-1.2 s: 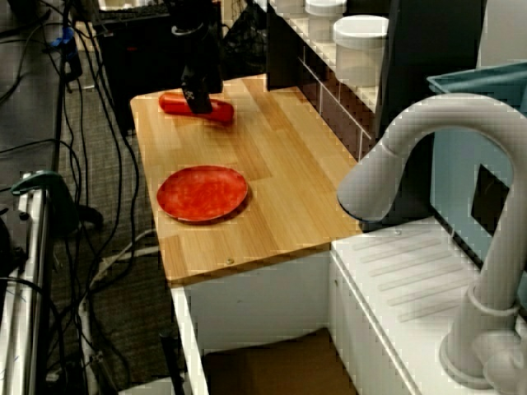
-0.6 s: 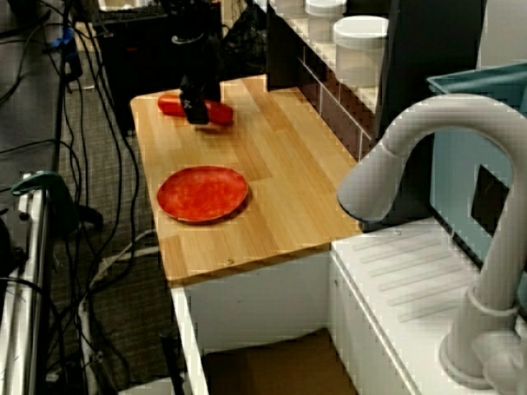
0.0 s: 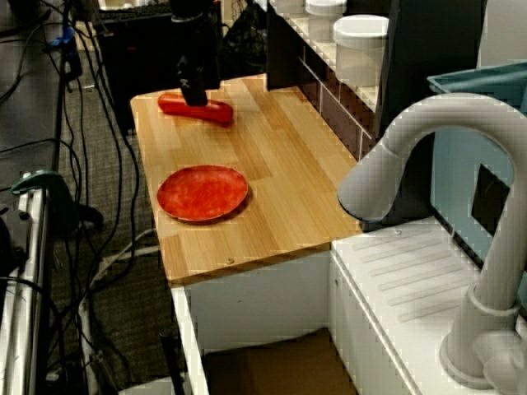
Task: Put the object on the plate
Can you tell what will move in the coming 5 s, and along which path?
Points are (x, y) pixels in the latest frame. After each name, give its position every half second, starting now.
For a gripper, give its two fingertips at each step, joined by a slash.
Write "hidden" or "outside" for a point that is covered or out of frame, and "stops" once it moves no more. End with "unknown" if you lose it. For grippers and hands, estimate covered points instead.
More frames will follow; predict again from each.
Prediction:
red toy sausage: (196, 109) (196, 109) (195, 108) (194, 108) (203, 82) (197, 76) (190, 97) (183, 125) (176, 152) (181, 161) (186, 170)
black robot gripper: (197, 105)/(212, 87) (193, 104)/(208, 87) (196, 111)/(209, 94) (198, 118)/(209, 101) (207, 92)/(217, 78) (198, 86)/(213, 72) (191, 108)/(208, 93) (184, 138)/(203, 122) (176, 167)/(198, 150) (182, 176)/(204, 158) (187, 184)/(209, 165)

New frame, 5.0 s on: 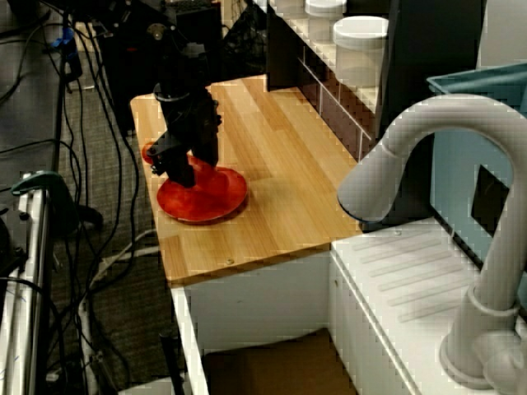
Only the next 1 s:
red toy sausage: (186, 170) (194, 180) (197, 179)
black robot gripper: (187, 184)/(209, 165) (189, 190)/(217, 163) (189, 179)/(217, 153)

